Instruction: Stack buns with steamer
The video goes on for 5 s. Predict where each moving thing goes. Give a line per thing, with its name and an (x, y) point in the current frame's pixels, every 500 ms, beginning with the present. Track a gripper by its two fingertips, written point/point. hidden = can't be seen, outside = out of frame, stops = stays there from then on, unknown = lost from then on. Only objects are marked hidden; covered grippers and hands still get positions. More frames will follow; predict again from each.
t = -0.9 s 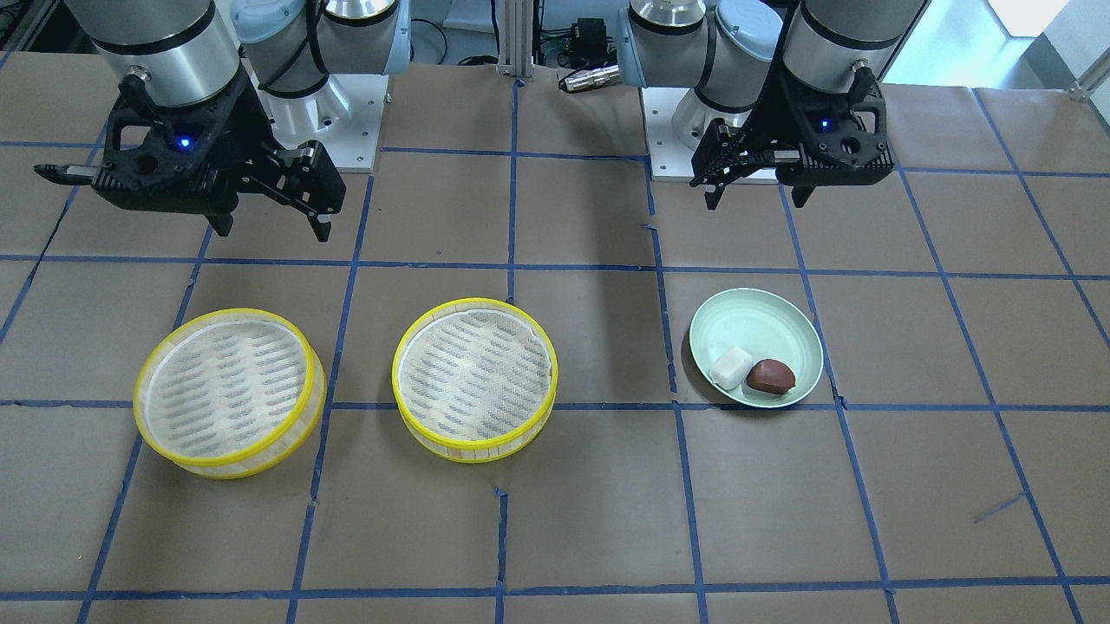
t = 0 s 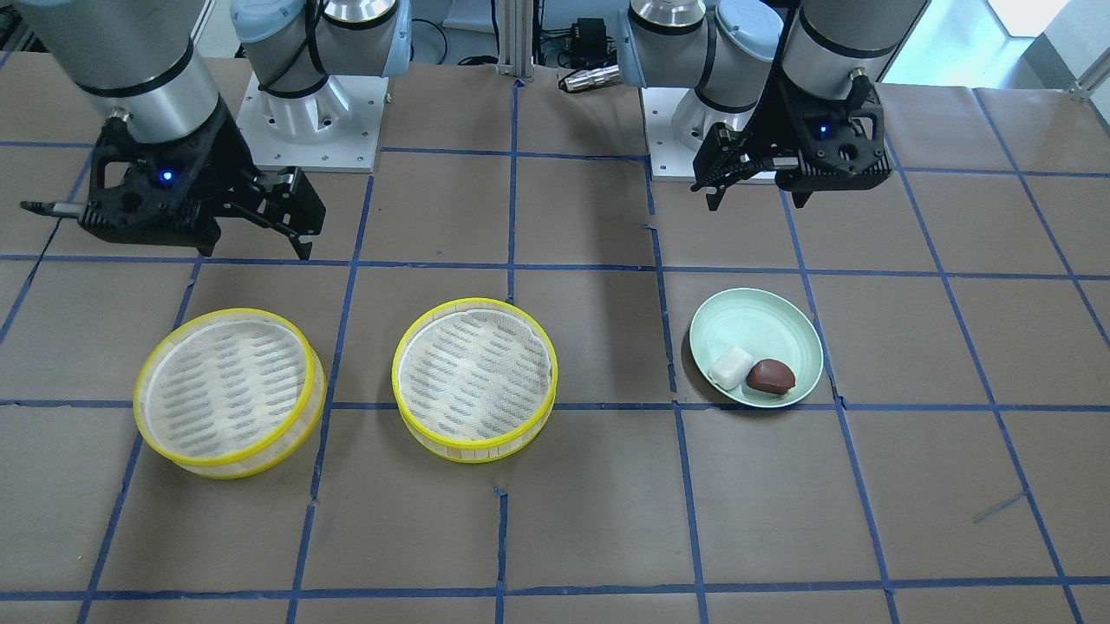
yellow-rimmed steamer tray: (229, 392) (229, 392) (229, 392) (229, 392) (220, 382) (208, 369) (279, 376) (388, 371) (452, 363) (471, 360) (473, 359)
white bun: (730, 367) (730, 367) (730, 367) (730, 367) (657, 364) (559, 359) (497, 368) hidden hidden hidden hidden
robot's left gripper: (795, 215)/(720, 218) (784, 314)/(719, 319) (756, 362)/(703, 366) (732, 354)/(711, 356) (690, 350)/(688, 350) (566, 340)/(565, 340) (521, 321)/(497, 325) (624, 341)/(560, 347) (756, 379)/(690, 375) (785, 381)/(723, 376) (783, 381)/(725, 378)
robot's right gripper: (258, 284)/(173, 280) (181, 352)/(109, 351) (166, 374)/(106, 374) (161, 384)/(129, 385) (137, 382)/(130, 382) (115, 362)/(109, 362) (185, 366)/(179, 366) (316, 358)/(310, 358) (374, 347)/(367, 347) (386, 351)/(380, 351) (388, 348)/(380, 348)

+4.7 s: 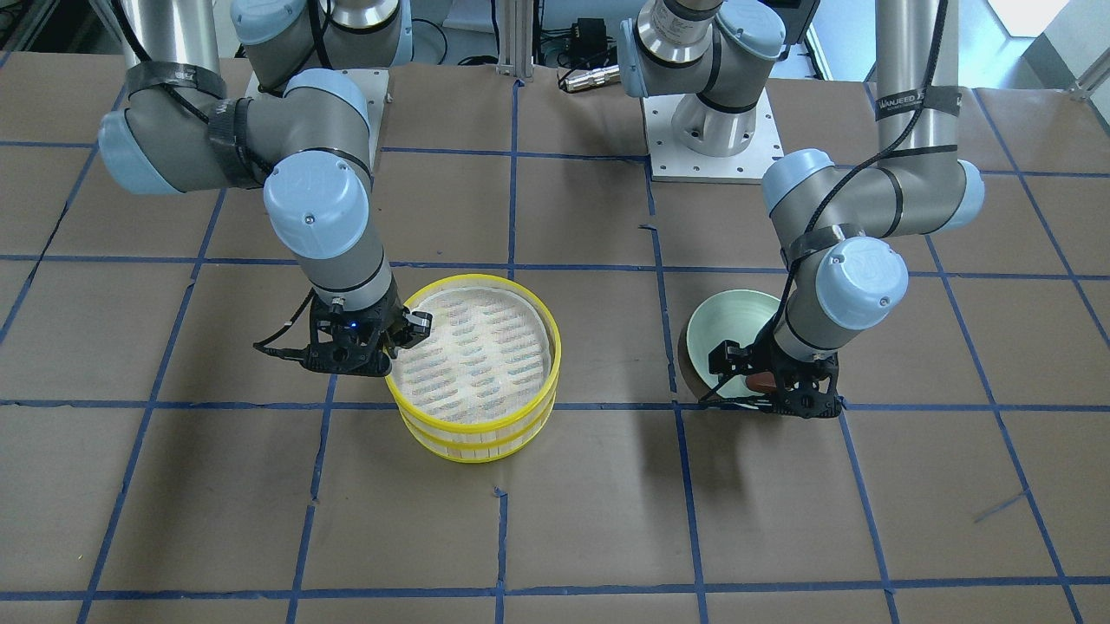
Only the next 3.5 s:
brown bun: (770, 376) (770, 379) (770, 381) hidden hidden (417, 339) (425, 337) (428, 336)
robot's left gripper: (781, 382)/(721, 378) (782, 381)/(731, 378) (769, 384)/(753, 383) (706, 358)/(699, 358) (519, 325)/(508, 323) (513, 332)/(454, 322) (710, 332)/(632, 319) (840, 214)/(759, 209)
robot's right gripper: (388, 350)/(382, 349) (394, 349)/(369, 347) (368, 307)/(289, 299) (300, 214)/(212, 205) stops

